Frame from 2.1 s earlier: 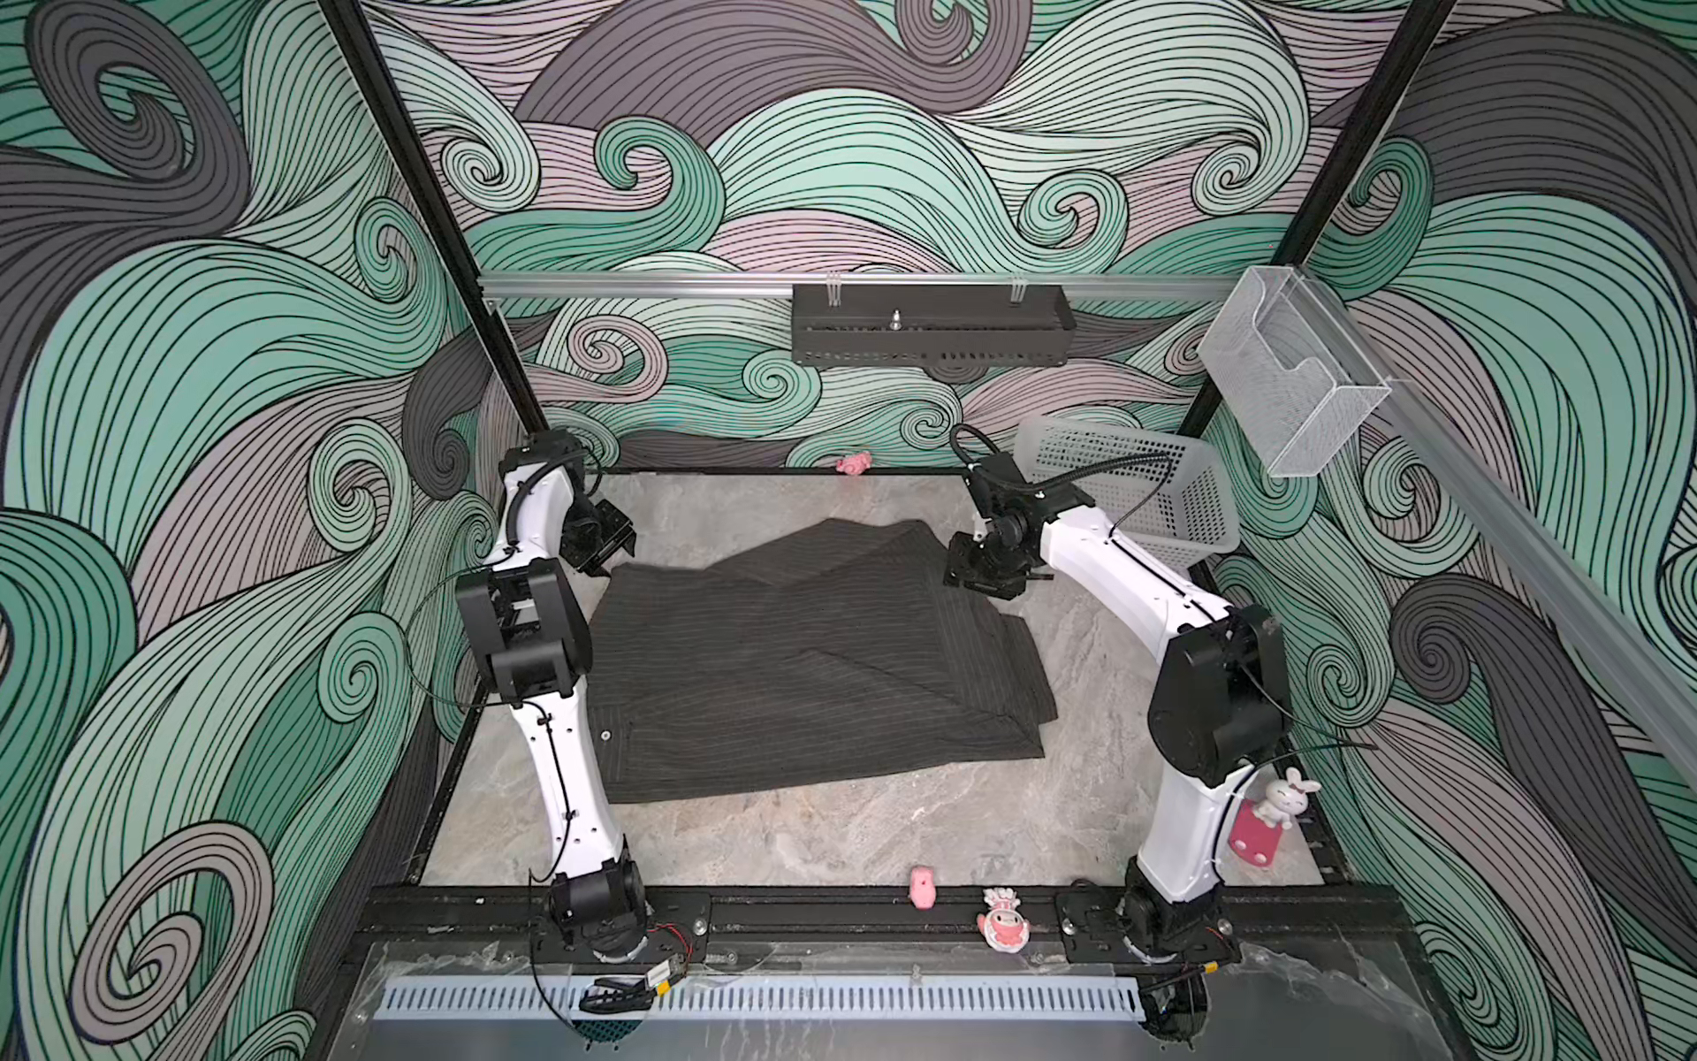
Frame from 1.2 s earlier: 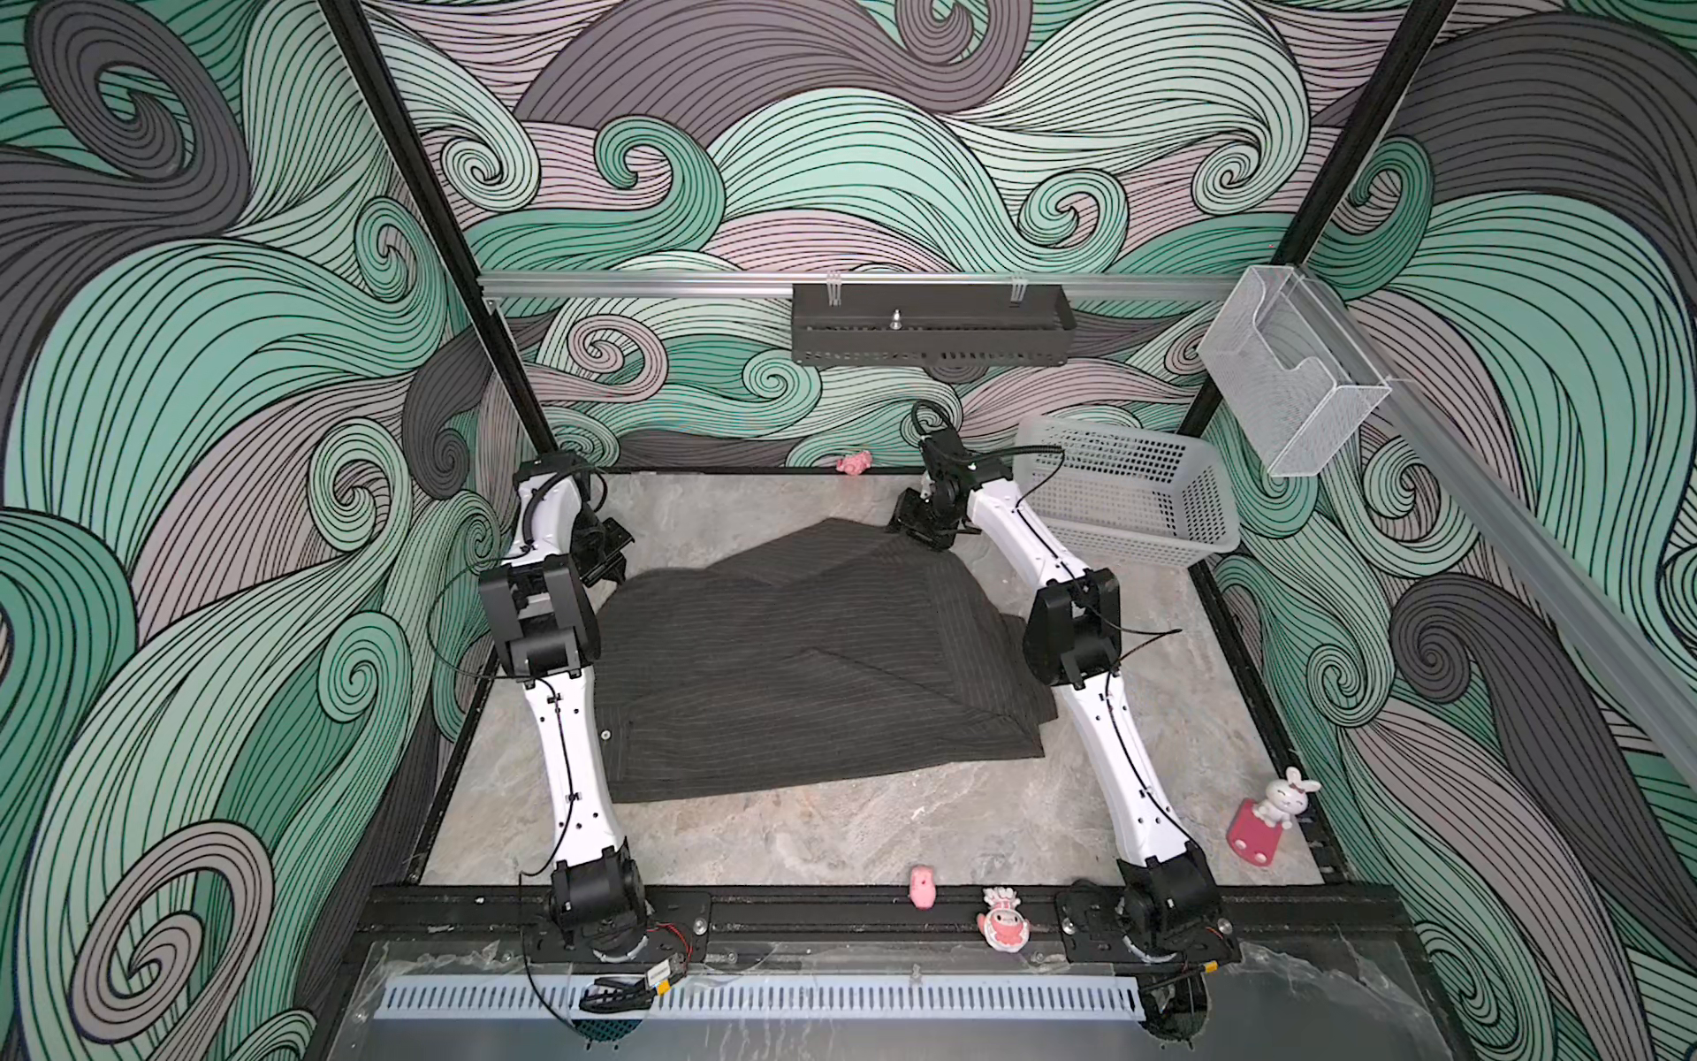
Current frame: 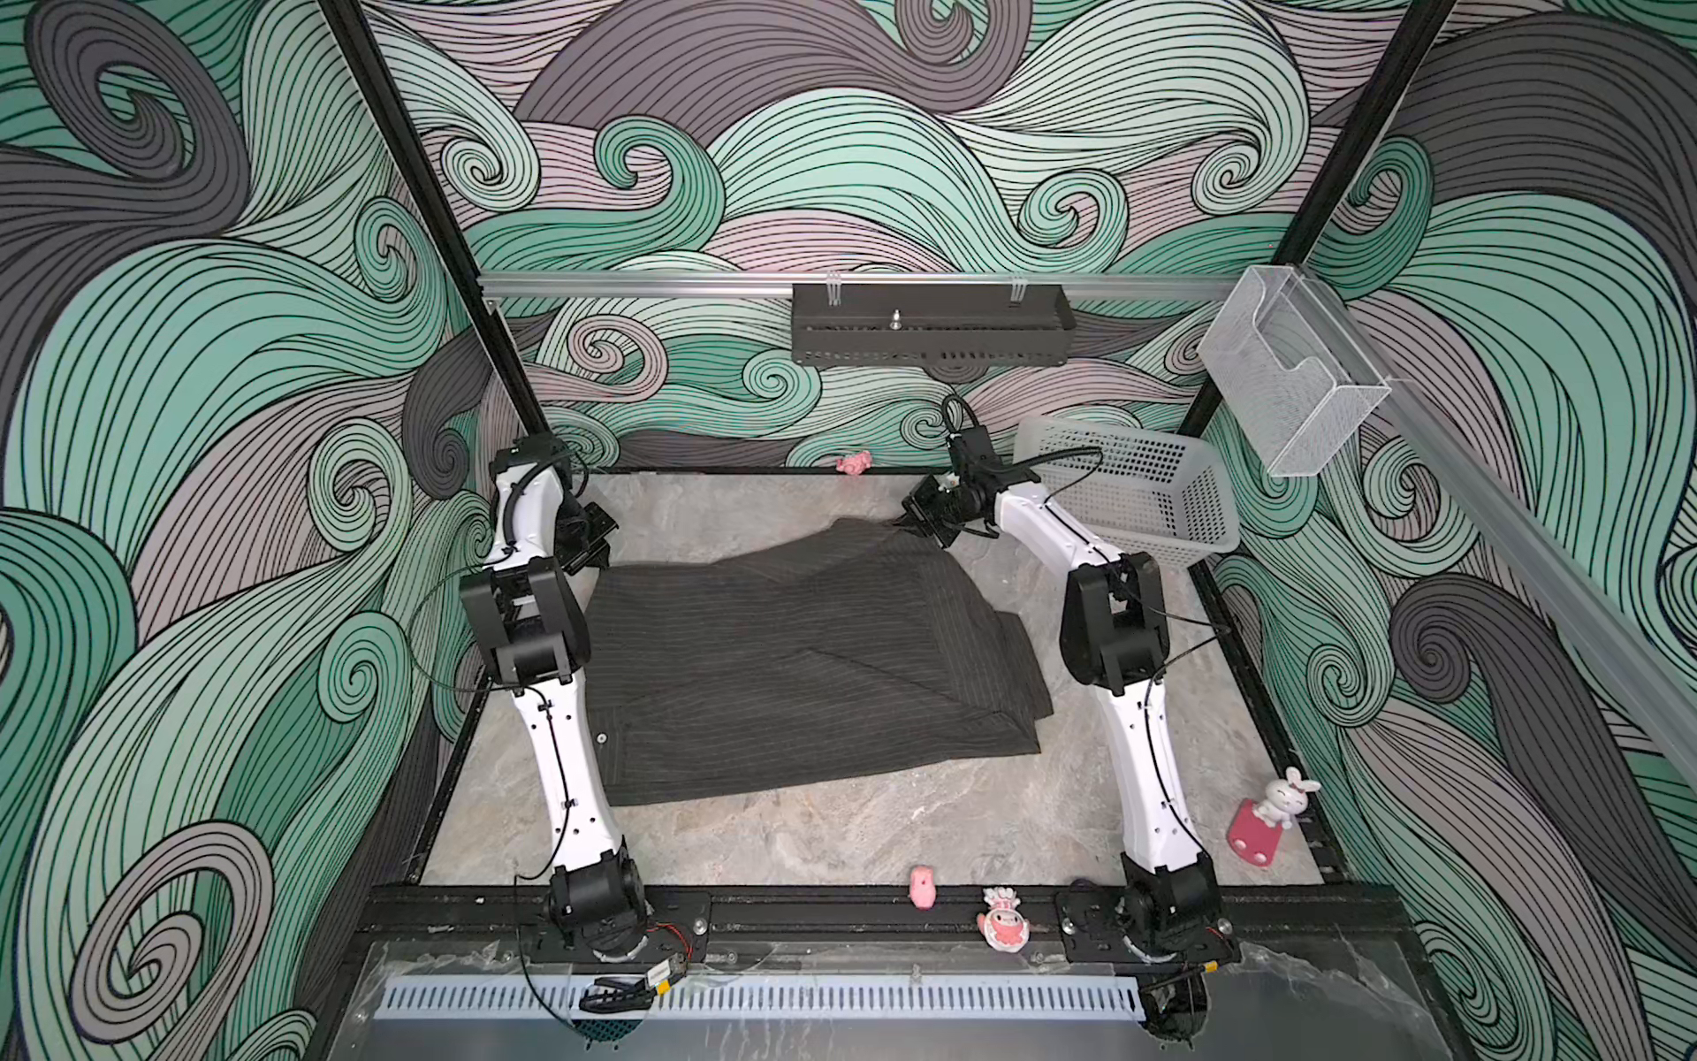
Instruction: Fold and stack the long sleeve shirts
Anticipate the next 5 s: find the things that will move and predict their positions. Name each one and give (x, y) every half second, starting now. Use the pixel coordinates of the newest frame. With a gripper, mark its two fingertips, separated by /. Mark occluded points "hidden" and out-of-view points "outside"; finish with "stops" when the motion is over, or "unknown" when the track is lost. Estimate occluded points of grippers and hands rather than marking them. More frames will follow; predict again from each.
left gripper: (607, 562)/(599, 568) (607, 581)/(599, 586) (602, 586)/(594, 592) (602, 603)/(594, 610) (602, 619)/(594, 629) (607, 626)/(595, 640) (619, 629)/(601, 646) (631, 631)/(606, 651) (634, 631)/(607, 653) (634, 631)/(607, 653) (637, 606)/(608, 632)
right gripper: (904, 515)/(912, 525) (923, 533)/(931, 541) (933, 557)/(941, 565) (943, 588)/(952, 595) (953, 619)/(963, 625) (945, 632)/(961, 640) (886, 623)/(903, 631) (826, 614)/(844, 622) (810, 616)/(826, 623) (804, 620)/(818, 625) (841, 621)/(854, 629)

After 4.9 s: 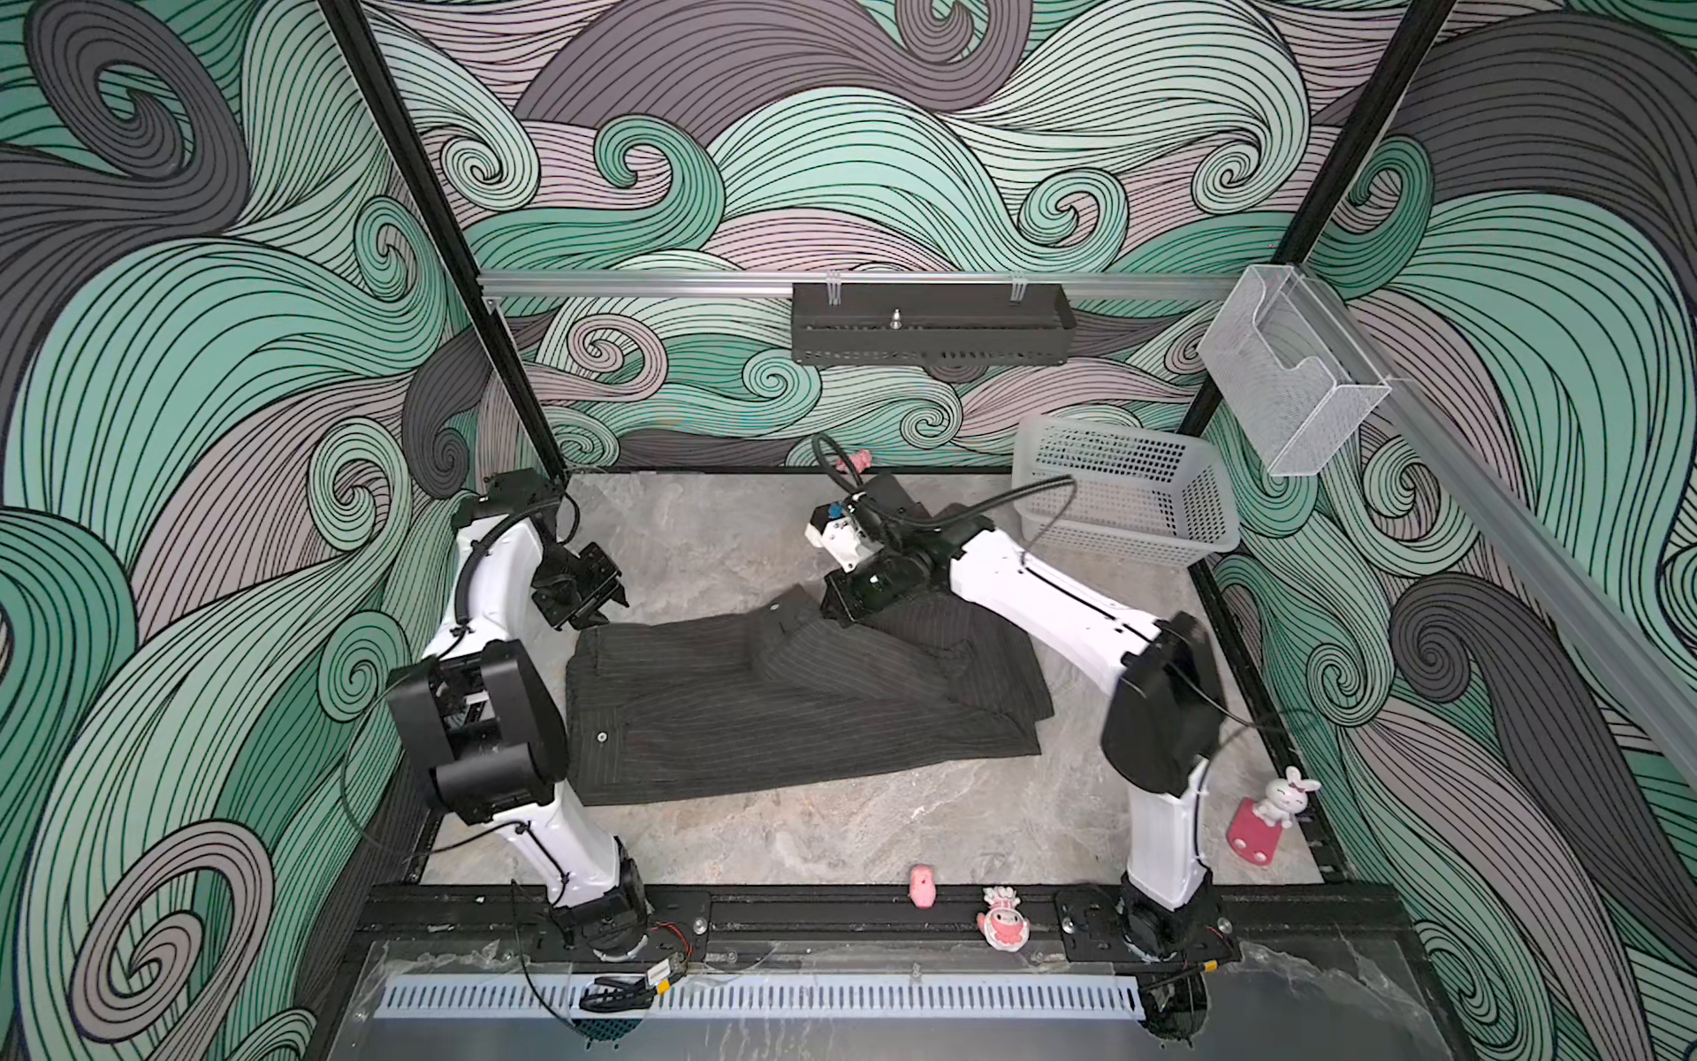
left gripper: (628, 602)/(599, 629) (674, 623)/(642, 645) (745, 626)/(711, 642) (801, 642)/(764, 655) (843, 658)/(811, 674) (866, 639)/(847, 651) (838, 599)/(830, 607) (721, 634)/(713, 642) (674, 621)/(666, 631) (671, 614)/(660, 626) (680, 634)/(660, 651)
right gripper: (827, 610)/(841, 618) (894, 663)/(907, 671) (920, 682)/(933, 690) (909, 690)/(939, 700) (894, 658)/(925, 666) (932, 632)/(963, 641) (920, 586)/(949, 599) (947, 599)/(973, 607) stops

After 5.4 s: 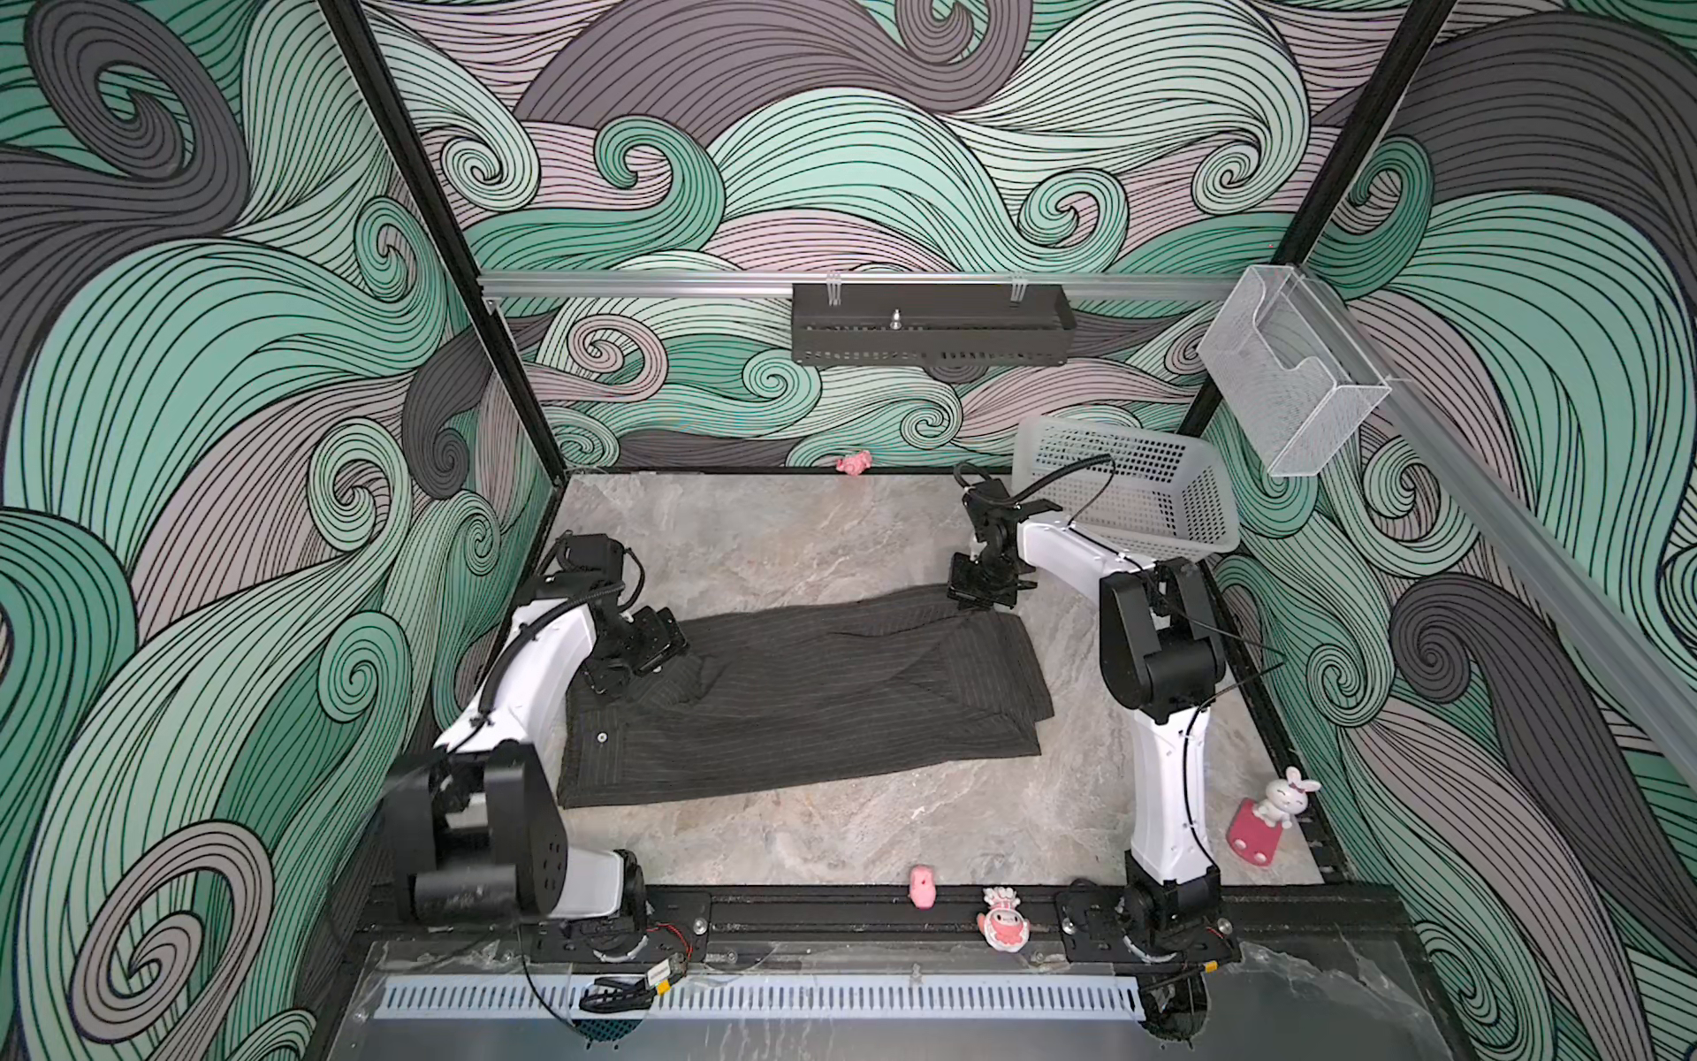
left gripper: (687, 650)/(660, 671) (687, 642)/(651, 664) (687, 644)/(652, 661) (672, 638)/(652, 648) (658, 634)/(646, 641) (644, 635)/(629, 644) (631, 636)/(612, 648) (660, 629)/(633, 645) (730, 631)/(694, 653) (765, 663)/(730, 694) (772, 637)/(732, 671)
right gripper: (952, 602)/(978, 610) (950, 602)/(976, 610) (949, 602)/(976, 610) (949, 602)/(976, 610) (949, 601)/(976, 609) (949, 597)/(976, 605) (949, 594)/(976, 602) (955, 627)/(985, 634) (952, 650)/(988, 659) (925, 578)/(958, 588) (923, 560)/(956, 571)

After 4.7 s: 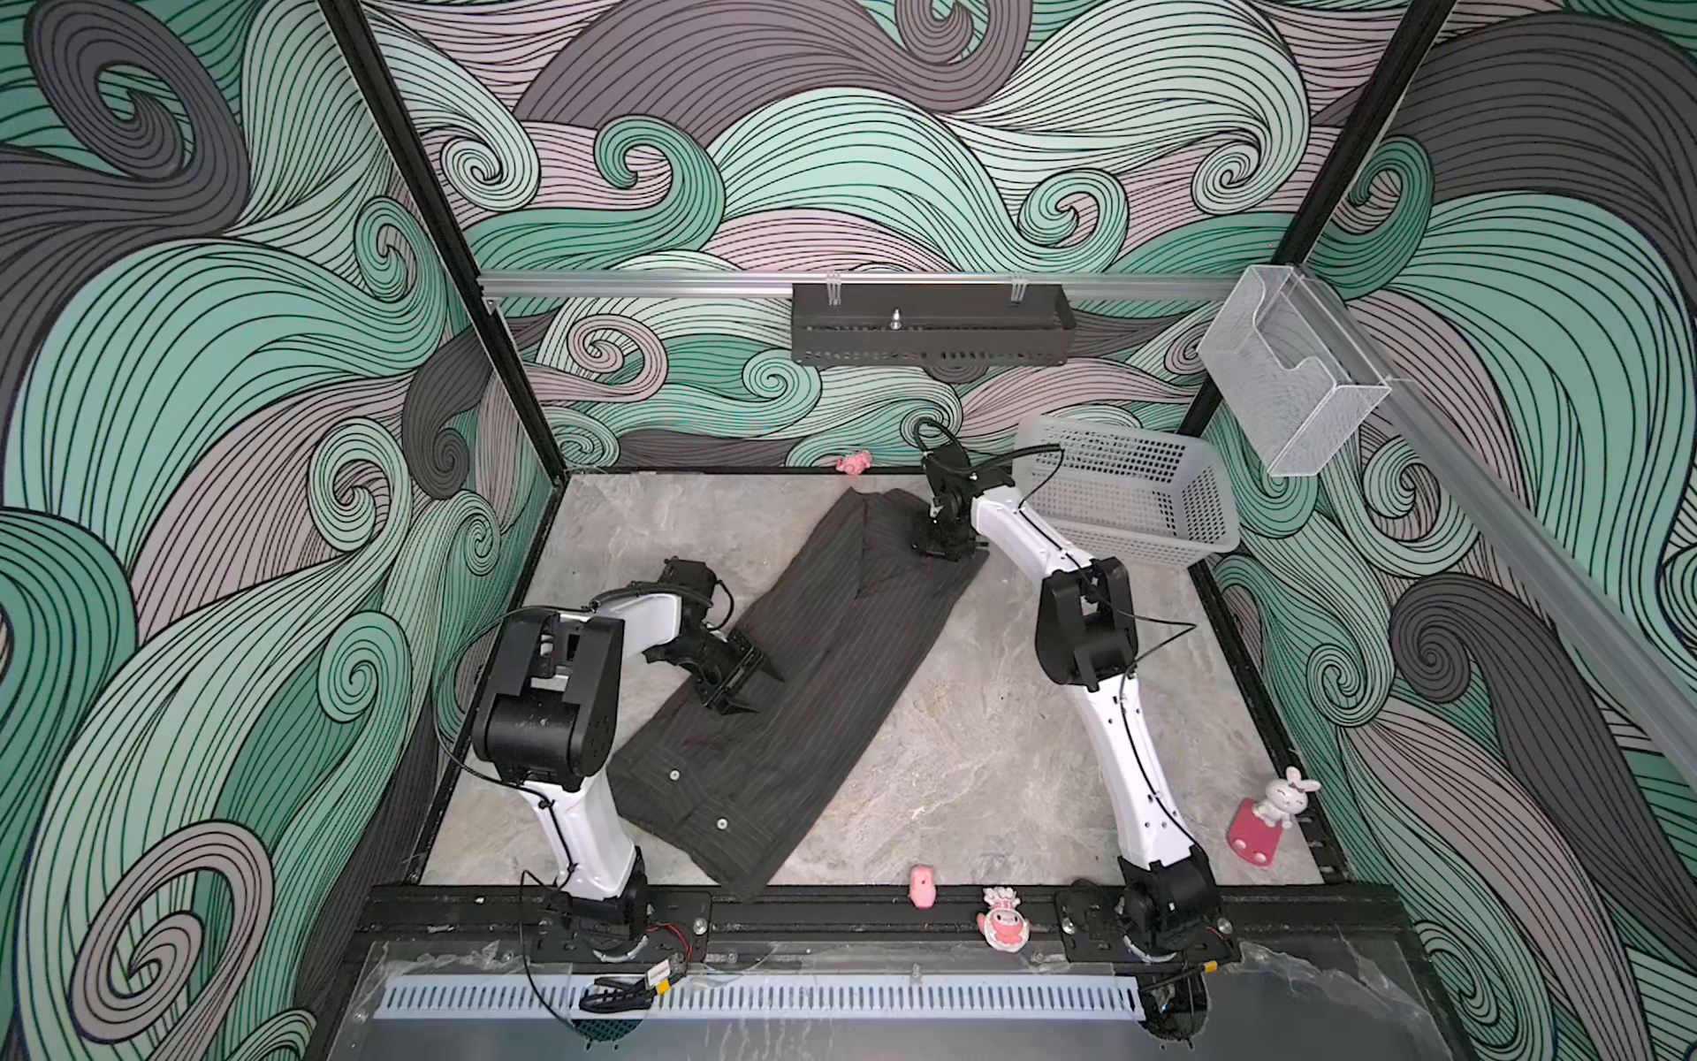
dark pinstriped long sleeve shirt: (801, 684) (798, 690) (798, 690) (825, 679) (827, 676) (827, 676) (827, 674) (827, 669) (825, 635) (825, 597) (827, 588)
left gripper: (780, 676)/(745, 711) (766, 610)/(724, 645) (734, 690)/(689, 714) (782, 735)/(742, 761) (761, 698)/(713, 729) (734, 812)/(695, 851) (744, 812)/(720, 838) (755, 792)/(744, 806) (766, 721)/(757, 731) (761, 633)/(751, 644) (764, 586)/(754, 596)
right gripper: (915, 549)/(947, 560) (928, 568)/(963, 578) (899, 634)/(936, 647) (878, 568)/(909, 581) (923, 592)/(960, 602) (928, 780)/(965, 790) (907, 805)/(931, 813) (894, 801)/(906, 809) (884, 729)/(894, 737) (881, 648)/(892, 655) (886, 605)/(897, 611)

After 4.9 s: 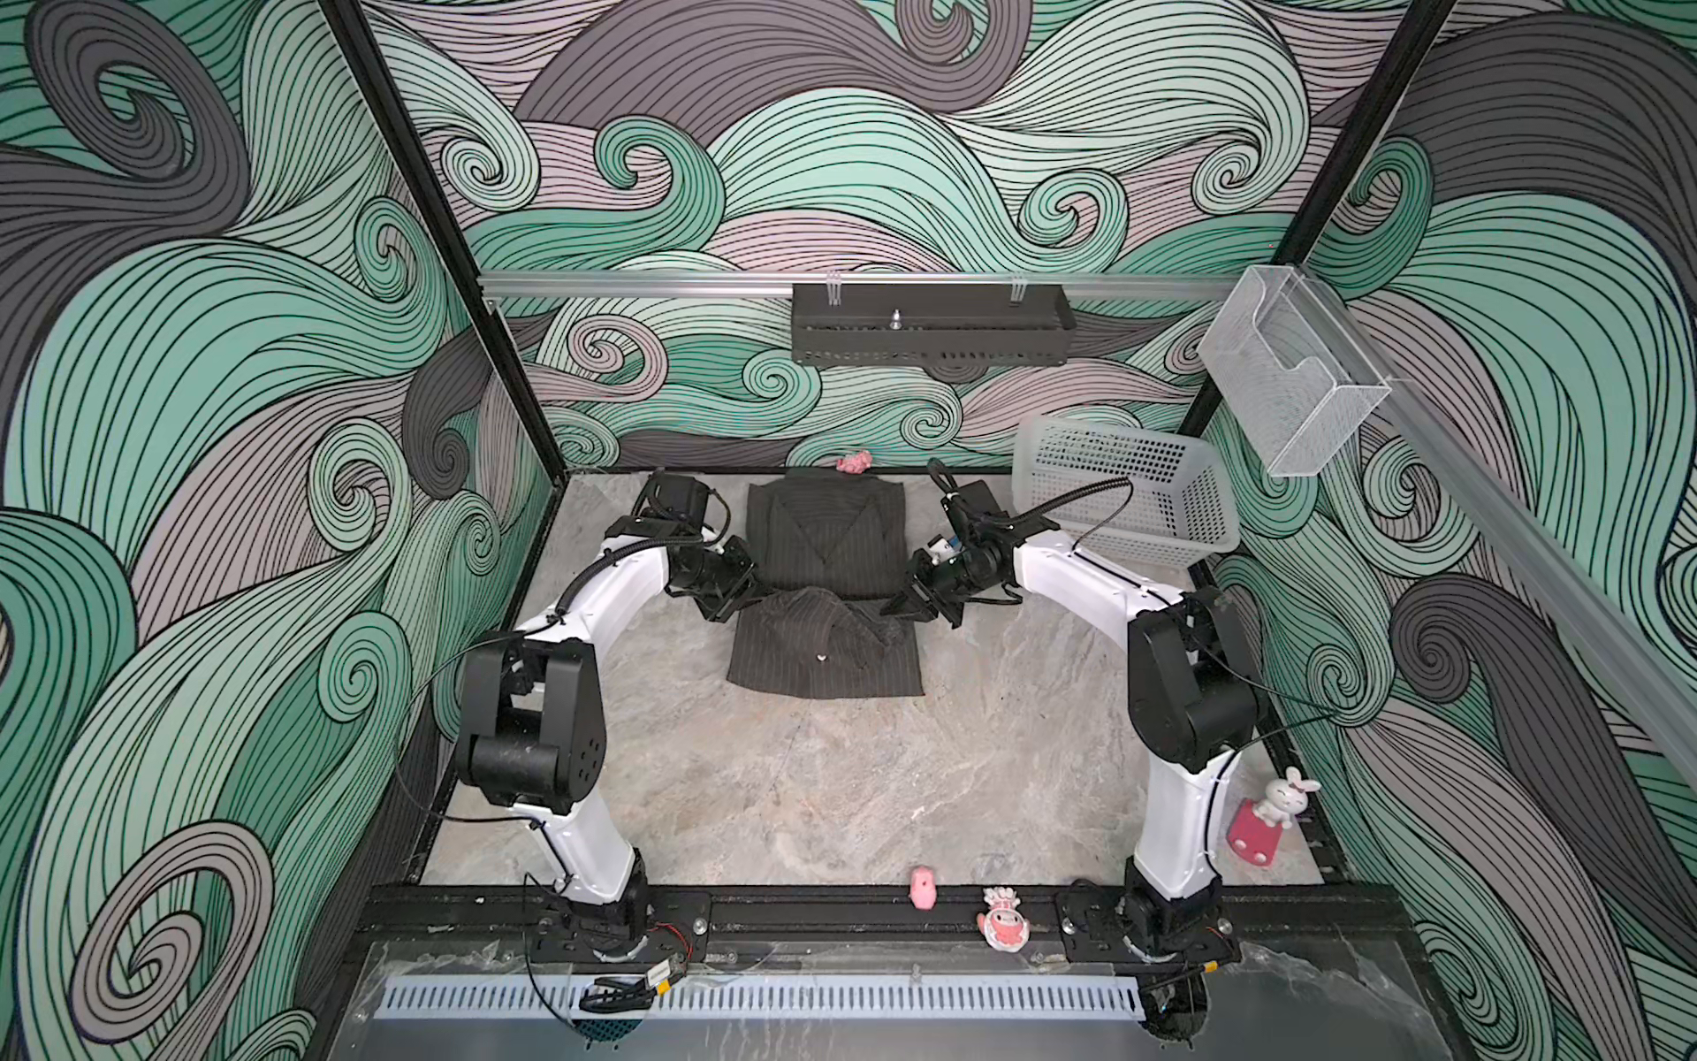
left gripper: (764, 589)/(753, 599) (766, 573)/(756, 584) (782, 563)/(763, 582) (775, 531)/(750, 566) (764, 562)/(740, 602) (764, 578)/(745, 618) (764, 578)/(745, 618) (764, 578)/(745, 618) (803, 599)/(783, 629) (813, 612)/(787, 642) (795, 606)/(762, 637)
right gripper: (886, 607)/(896, 613) (888, 594)/(899, 602) (886, 588)/(899, 603) (883, 536)/(894, 571) (901, 552)/(920, 592) (862, 599)/(899, 629) (846, 568)/(870, 599) (870, 523)/(894, 557) (872, 519)/(897, 546) (880, 552)/(907, 570) (887, 616)/(917, 622)

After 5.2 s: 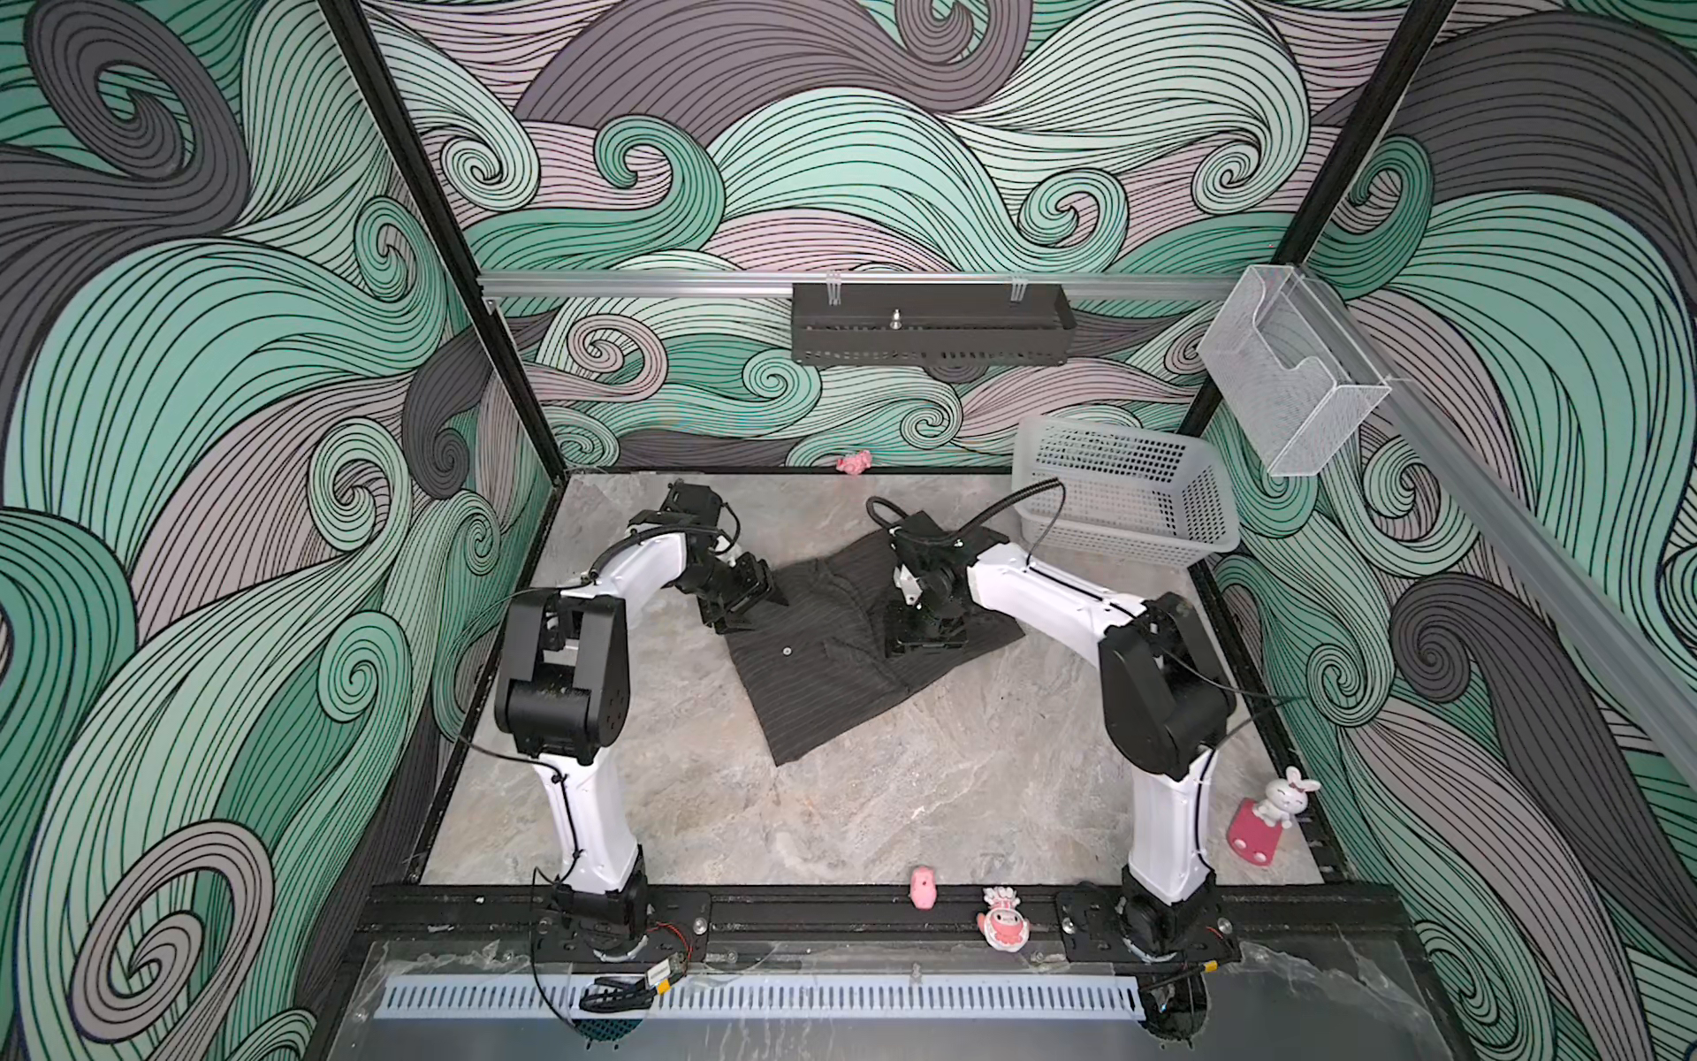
left gripper: (785, 599)/(748, 629) (766, 617)/(733, 648) (749, 628)/(722, 663) (758, 627)/(732, 662) (778, 636)/(749, 670) (781, 637)/(751, 671) (780, 623)/(748, 655) (782, 602)/(747, 629) (786, 596)/(751, 621) (758, 628)/(721, 657) (758, 642)/(721, 668)
right gripper: (888, 647)/(920, 647) (848, 633)/(879, 637) (819, 627)/(846, 639) (850, 598)/(879, 603) (819, 589)/(850, 592) (847, 579)/(882, 581) (864, 613)/(899, 611) (851, 662)/(887, 656) (853, 679)/(890, 673) (836, 614)/(873, 619) (862, 621)/(896, 629)

